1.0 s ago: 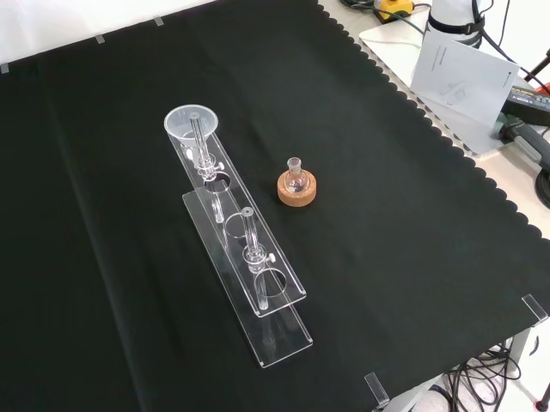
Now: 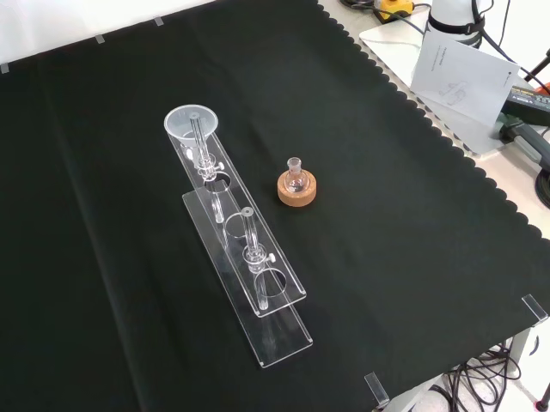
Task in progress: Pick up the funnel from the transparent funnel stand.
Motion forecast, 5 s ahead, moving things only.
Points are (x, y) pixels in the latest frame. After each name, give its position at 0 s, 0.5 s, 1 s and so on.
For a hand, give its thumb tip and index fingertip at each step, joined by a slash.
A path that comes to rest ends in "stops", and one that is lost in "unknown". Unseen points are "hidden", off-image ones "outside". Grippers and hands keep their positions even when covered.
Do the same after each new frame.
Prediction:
robot hand: outside outside outside (223, 42)/(148, 21) (235, 76)/(152, 61) (241, 113)/(157, 108) (237, 122)/(154, 118) (234, 130)/(152, 128) (231, 134)/(149, 134) (228, 137)/(148, 138) (222, 137)/(150, 138)

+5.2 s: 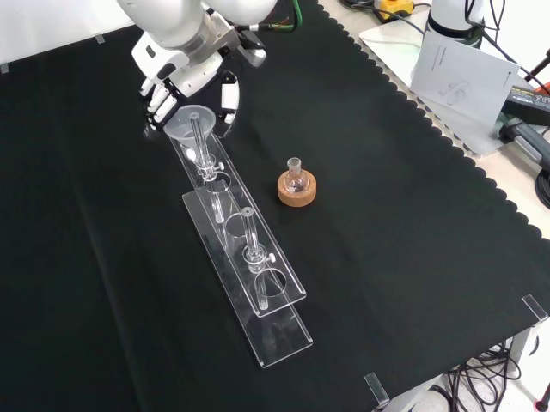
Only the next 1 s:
translucent plastic funnel: (190, 128) (190, 121) (192, 95)
robot hand: (218, 136)/(152, 136) (217, 130)/(152, 128) (219, 108)/(151, 100)

